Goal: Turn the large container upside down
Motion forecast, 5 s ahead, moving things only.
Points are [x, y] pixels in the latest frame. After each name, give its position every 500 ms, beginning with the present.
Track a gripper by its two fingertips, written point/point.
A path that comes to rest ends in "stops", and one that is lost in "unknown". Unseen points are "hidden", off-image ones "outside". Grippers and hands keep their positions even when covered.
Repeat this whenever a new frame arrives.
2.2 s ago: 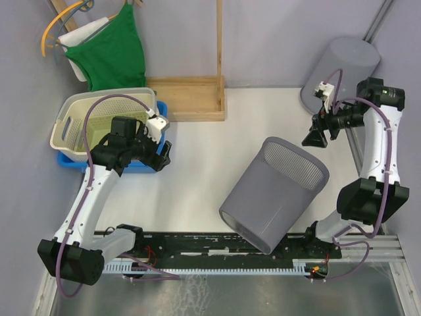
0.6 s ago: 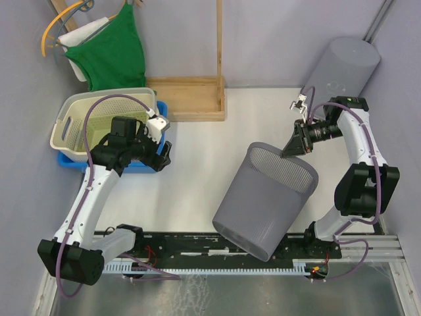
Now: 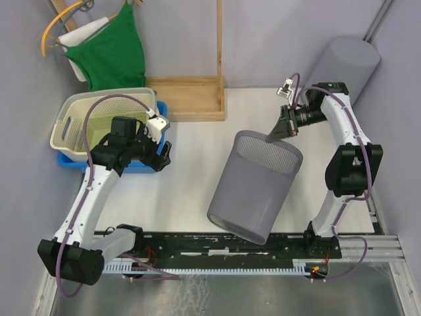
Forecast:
large grey slotted bin: [255, 186] [244, 184] [242, 169] [242, 153] [252, 159] [255, 160] stops
robot's left gripper: [155, 149]/[170, 161] [155, 150]/[170, 162] [154, 150]/[169, 161] [154, 150]/[169, 161] [153, 150]/[169, 161] [153, 150]/[169, 161] [156, 154]/[169, 164] [159, 159]/[171, 172] [188, 178]/[195, 193] [211, 182]/[212, 203] [237, 194]/[234, 214]
robot's right gripper: [266, 139]/[266, 139] [261, 143]/[261, 143] [250, 134]/[250, 134] [269, 112]/[269, 112] [280, 107]/[280, 107] [291, 99]/[293, 98] [280, 122]/[284, 117] [251, 101]/[254, 96] [258, 109]/[260, 104] [258, 110]/[261, 105] [262, 116]/[265, 111]

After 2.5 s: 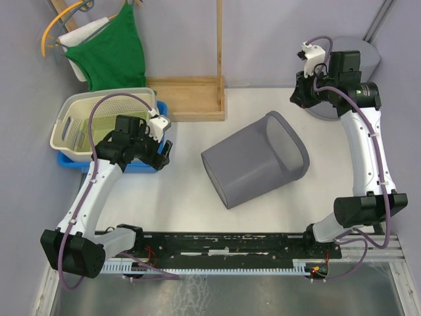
robot's left gripper: [153, 150]/[169, 161] [155, 153]/[168, 163] [158, 159]/[171, 172] [188, 178]/[194, 193] [210, 182]/[212, 202] [237, 194]/[234, 214] [219, 168]/[216, 185] [190, 114]/[198, 130] [177, 103]/[189, 118] [142, 109]/[159, 121] [144, 119]/[160, 132]
robot's right gripper: [291, 98]/[292, 98] [280, 123]/[284, 118] [251, 101]/[254, 95] [257, 109]/[260, 104] [258, 110]/[261, 105] [262, 116]/[265, 112] [265, 116]/[266, 114] [277, 133]/[280, 131] [269, 107]/[274, 102] [273, 157]/[274, 148] [266, 175]/[265, 167]

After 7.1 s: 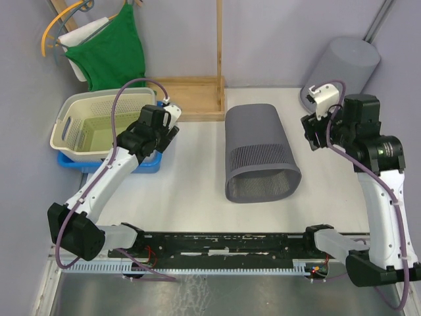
cream perforated laundry basket: [104, 126] [105, 127] [106, 128] [114, 130] [123, 133] [156, 146] [157, 147] [159, 147] [131, 138] [105, 129] [106, 130]
blue plastic tub: [112, 139] [113, 140] [114, 140] [122, 143] [130, 146] [164, 160] [165, 160] [166, 161] [139, 151] [112, 142] [112, 143]
robot's left gripper: [142, 128]/[160, 140] [148, 131]/[165, 142] [151, 134]/[169, 146] [152, 134]/[169, 146] [164, 144]/[180, 161] [178, 132]/[192, 155] [205, 134]/[211, 160] [221, 138]/[220, 161] [184, 151]/[187, 172] [195, 144]/[200, 169] [218, 174]/[218, 199]
robot's right gripper: [306, 135]/[322, 125] [292, 178]/[304, 166] [296, 193]/[305, 181] [300, 183]/[309, 169] [299, 175]/[304, 159] [296, 136]/[305, 122] [294, 139]/[304, 127] [293, 150]/[303, 137] [292, 150]/[300, 138] [304, 126]/[316, 118] [305, 96]/[317, 95]

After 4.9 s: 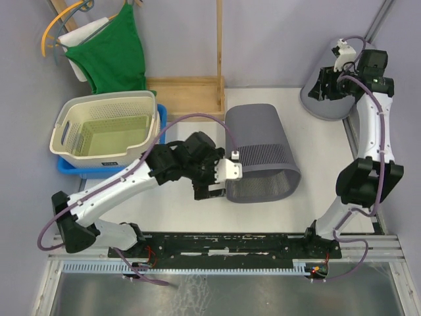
large grey slotted bin: [260, 153] [260, 153] [261, 153] [254, 158] [248, 163] [246, 165] [247, 166] [247, 166] [251, 161] [260, 154] [268, 151]
robot's left gripper: [215, 170]/[215, 196] [221, 168]/[225, 193] [225, 165]/[231, 185] [202, 146]/[209, 158] [203, 148]/[204, 150] [202, 163]/[203, 165] [205, 160]/[206, 162] [205, 160]/[206, 162] [206, 159]/[207, 162] [218, 155]/[219, 158] [236, 145]/[240, 167]
robot's right gripper: [309, 94]/[321, 92] [293, 105]/[303, 103] [270, 108]/[275, 105] [271, 132]/[272, 126] [274, 137]/[276, 129] [290, 112]/[293, 106] [302, 129]/[305, 123] [293, 134]/[295, 129] [286, 135]/[287, 130] [293, 132]/[296, 125] [287, 111]/[289, 100]

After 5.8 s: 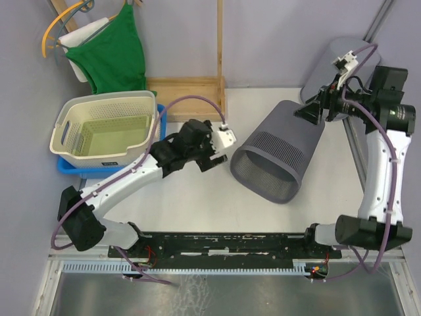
large grey slotted bin: [278, 151] [278, 150] [277, 150] [274, 151] [271, 152] [264, 151] [257, 150] [256, 150] [259, 149] [280, 148] [283, 161]
robot's left gripper: [203, 137]/[214, 158] [198, 141]/[214, 154] [203, 160]/[218, 170] [207, 165]/[221, 174] [207, 163]/[221, 170] [205, 159]/[221, 168] [202, 149]/[218, 159] [200, 146]/[216, 156] [202, 147]/[217, 157] [224, 168]/[237, 181] [224, 172]/[235, 187]
robot's right gripper: [295, 111]/[306, 101] [370, 113]/[386, 115] [330, 136]/[338, 135] [327, 120]/[336, 117] [314, 121]/[319, 114] [302, 129]/[305, 122] [296, 127]/[298, 119] [289, 123]/[290, 114] [286, 115]/[288, 105] [286, 106]/[289, 91] [275, 124]/[275, 108]

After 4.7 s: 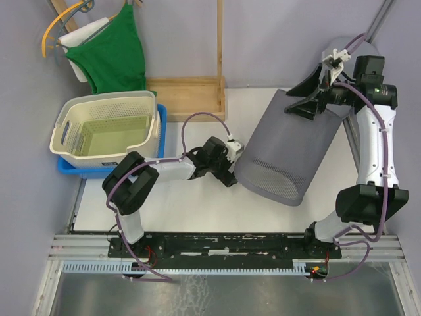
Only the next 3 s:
large grey slotted bin: [289, 147] [278, 169] [266, 184] [261, 202] [255, 215] [252, 209] [253, 200]
robot's left gripper: [225, 168]/[238, 181] [216, 174]/[226, 191] [199, 171]/[204, 191] [192, 166]/[196, 187] [189, 164]/[192, 185] [186, 158]/[191, 178] [186, 155]/[191, 175]
robot's right gripper: [283, 109]/[285, 94] [272, 132]/[271, 116] [271, 138]/[268, 125] [273, 143]/[269, 128] [268, 139]/[266, 127] [284, 131]/[290, 107] [299, 165]/[307, 144]

